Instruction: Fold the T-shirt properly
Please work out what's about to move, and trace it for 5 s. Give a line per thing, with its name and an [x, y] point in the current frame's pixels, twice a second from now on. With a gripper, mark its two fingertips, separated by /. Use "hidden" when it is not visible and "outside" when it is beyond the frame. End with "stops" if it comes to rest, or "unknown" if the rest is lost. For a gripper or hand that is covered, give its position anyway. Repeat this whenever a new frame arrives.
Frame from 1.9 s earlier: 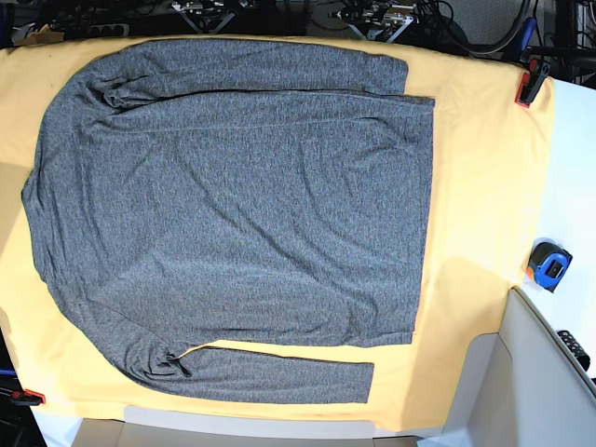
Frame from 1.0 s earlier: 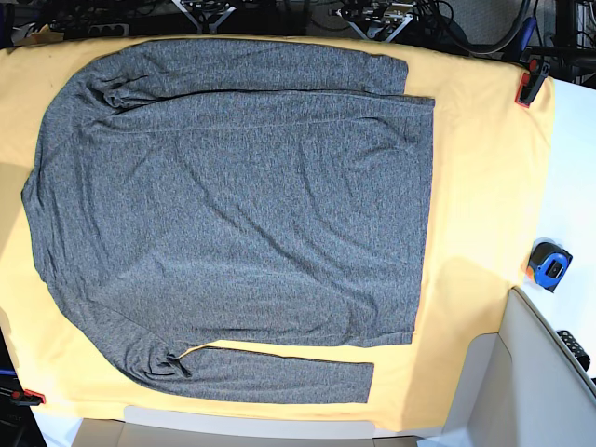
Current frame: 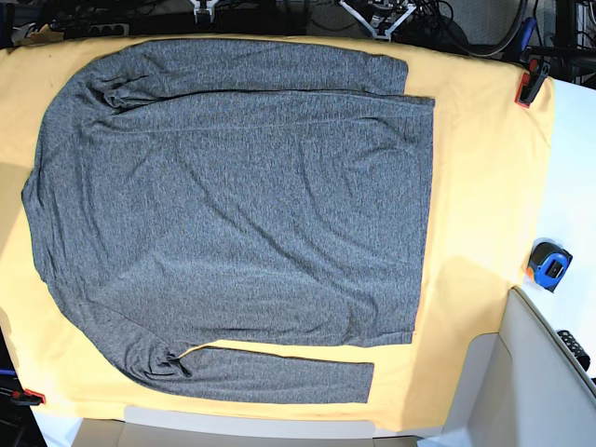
robot's left gripper: [367, 14]/[366, 14] outside outside outside outside [368, 3]/[367, 2] [376, 52]/[375, 52] [378, 61]/[372, 58] stops
robot's right gripper: outside outside outside outside [206, 13]/[205, 14] [150, 72]/[150, 72] [59, 57]/[57, 51] [58, 37]/[57, 24] [85, 70]/[84, 59] [99, 62]/[100, 50] [120, 76]/[119, 64]

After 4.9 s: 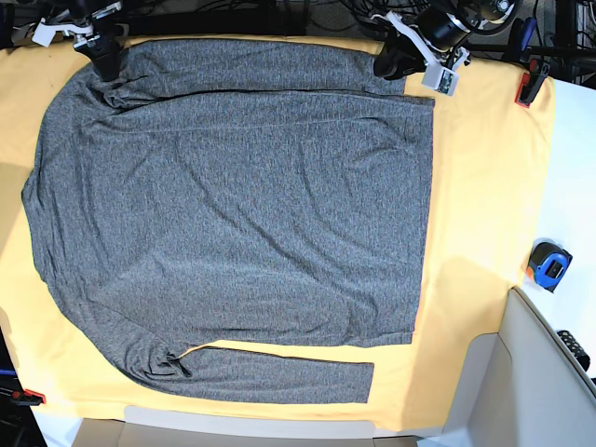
grey long-sleeved T-shirt: [228, 218] [228, 218] [228, 218] [228, 218] [228, 218] [228, 218] [228, 218] [228, 218] [227, 219] [227, 229] [228, 239]
robot's left gripper: [383, 60]/[376, 57] [383, 60]/[376, 57] [408, 80]/[396, 77] [432, 65]/[424, 66] [421, 61]/[413, 61] [402, 57]/[394, 56] [396, 59]/[393, 59] [389, 65]/[388, 65] [383, 62]/[383, 62] [379, 97]/[378, 96] [380, 127]/[380, 126]
robot's right gripper: [116, 74]/[117, 62] [125, 65]/[125, 64] [134, 69]/[134, 68] [136, 70]/[136, 69] [136, 71]/[136, 71] [136, 71]/[136, 71] [137, 70]/[137, 70] [138, 67]/[137, 67] [117, 55]/[117, 55] [106, 105]/[105, 105] [99, 168]/[98, 168]

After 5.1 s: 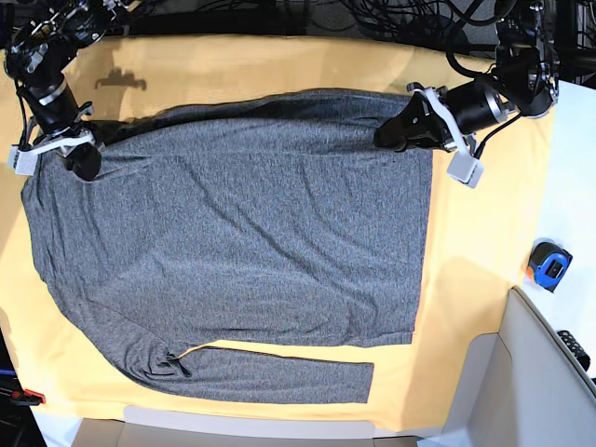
robot's left gripper: [381, 130]/[380, 129] [402, 135]/[402, 135] [407, 135]/[398, 131] [412, 136]/[402, 132] [412, 136]/[402, 132] [412, 136]/[402, 131] [411, 131]/[402, 126] [411, 131]/[402, 126] [417, 129]/[407, 124] stops
robot's right gripper: [99, 168]/[98, 167] [126, 151]/[126, 150] [129, 159]/[113, 147] [101, 170]/[84, 157] [71, 131]/[60, 115] [72, 126]/[73, 108] [57, 134]/[64, 114] [63, 125]/[78, 103] [59, 122]/[73, 98] [63, 149]/[77, 126] [67, 155]/[79, 131]

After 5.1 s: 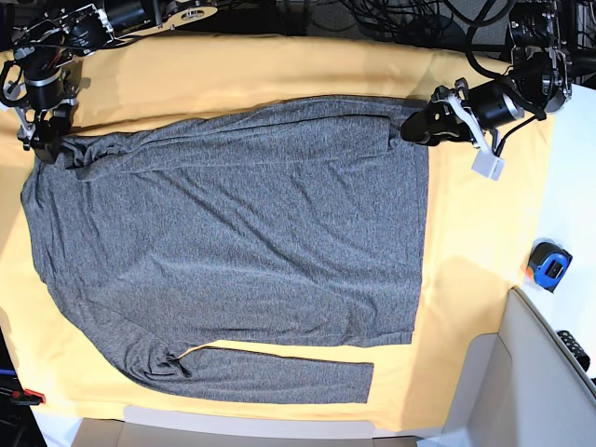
robot's left gripper: [415, 128]/[406, 124] [415, 124]/[405, 119] [415, 124]/[405, 120] [415, 121]/[405, 116] [415, 121]/[405, 117] [415, 121]/[405, 117] [415, 121]/[405, 117] [415, 121]/[405, 117] [416, 122]/[407, 118] [446, 109]/[435, 110] [427, 107]/[417, 108]
robot's right gripper: [68, 150]/[80, 127] [69, 113]/[83, 93] [58, 117]/[69, 92] [65, 153]/[73, 129] [76, 146]/[87, 122] [71, 131]/[84, 109] [72, 152]/[83, 128] [72, 166]/[83, 143] [78, 152]/[81, 146] [88, 162]/[89, 161] [90, 162]/[90, 161]

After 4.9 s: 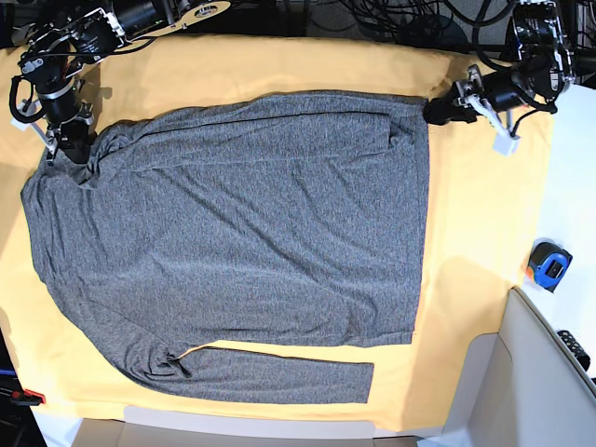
grey long-sleeved T-shirt: [229, 242] [229, 242] [229, 242] [228, 245] [228, 253] [229, 269] [229, 276] stops
robot's left gripper: [437, 107]/[427, 108] [416, 110]/[406, 112] [411, 114]/[410, 114] [410, 133]/[409, 133] [415, 172]/[414, 171] [419, 210]/[419, 210] [421, 212]/[420, 213] [425, 203]/[419, 205] [432, 204]/[423, 207] stops
robot's right gripper: [90, 162]/[90, 161] [90, 160]/[91, 159] [93, 145]/[93, 144] [92, 146]/[93, 145] [99, 202]/[99, 200] [98, 230]/[98, 229] [82, 233]/[82, 231] [94, 231]/[96, 225] [68, 239]/[74, 212] [53, 239]/[60, 212] [43, 191]/[52, 166]

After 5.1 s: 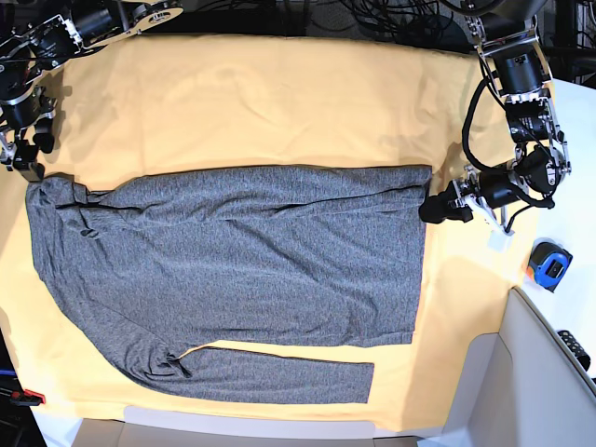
grey long-sleeved T-shirt: [228, 276] [228, 276] [228, 276] [228, 276] [228, 276] [228, 276] [228, 275] [228, 274] [229, 263] [228, 240] [224, 209]
robot's left gripper: [432, 206]/[424, 209] [432, 206]/[423, 209] [431, 201]/[422, 204] [431, 202]/[423, 204] [436, 177]/[427, 180] [427, 172]/[418, 175] [412, 185]/[403, 188] [406, 186]/[405, 187] [415, 160]/[414, 160] [429, 135]/[428, 135] [432, 106]/[431, 106]
robot's right gripper: [43, 183]/[52, 158] [41, 192]/[53, 168] [48, 219]/[58, 194] [55, 209]/[57, 200] [56, 205]/[57, 204] [57, 205]/[57, 204] [56, 205]/[57, 204] [57, 201]/[57, 199] [58, 179]/[58, 178] [41, 127]/[41, 126] [34, 87]/[35, 86]

